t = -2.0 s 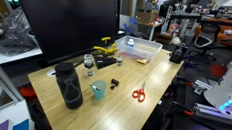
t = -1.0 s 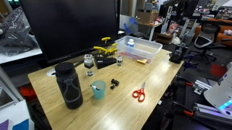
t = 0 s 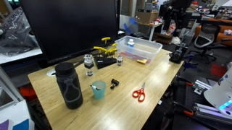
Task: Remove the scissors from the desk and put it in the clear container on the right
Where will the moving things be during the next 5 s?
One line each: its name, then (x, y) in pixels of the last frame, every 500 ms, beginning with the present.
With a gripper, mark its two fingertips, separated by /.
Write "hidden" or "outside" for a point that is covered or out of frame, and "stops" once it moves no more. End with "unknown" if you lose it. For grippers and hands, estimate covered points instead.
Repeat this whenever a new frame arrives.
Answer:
gripper: (164, 30)/(174, 36) (149, 48)/(163, 55) (148, 50)/(162, 57) (145, 61)/(159, 68) (140, 73)/(154, 80) (140, 72)/(154, 80) (140, 80)/(153, 88) (140, 85)/(152, 94) (139, 85)/(151, 94) (138, 87)/(150, 95) (137, 88)/(149, 96)

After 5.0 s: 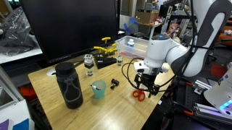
red-handled scissors: (140, 93) (140, 93) (142, 95) (139, 88) (134, 73) (132, 54) (137, 47) (143, 51) (143, 51) (143, 48) (144, 43)
gripper: (137, 88)/(149, 96) (140, 90)/(147, 95) (143, 92)/(146, 94) (140, 86)/(142, 88) (135, 72)/(137, 74) (133, 51)/(134, 54) (139, 45)/(140, 48) (146, 51)/(146, 53) (146, 51)/(146, 54) (146, 44)/(146, 47) (148, 35)/(147, 37)

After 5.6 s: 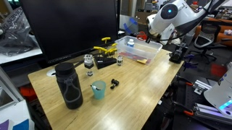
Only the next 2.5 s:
red-handled scissors: (144, 38) (141, 43) (138, 57) stops
gripper: (148, 38)/(147, 41) (145, 43)/(144, 45) (145, 44)/(143, 48) (146, 39)/(142, 48) (143, 37)/(139, 46) (138, 41)/(136, 49)

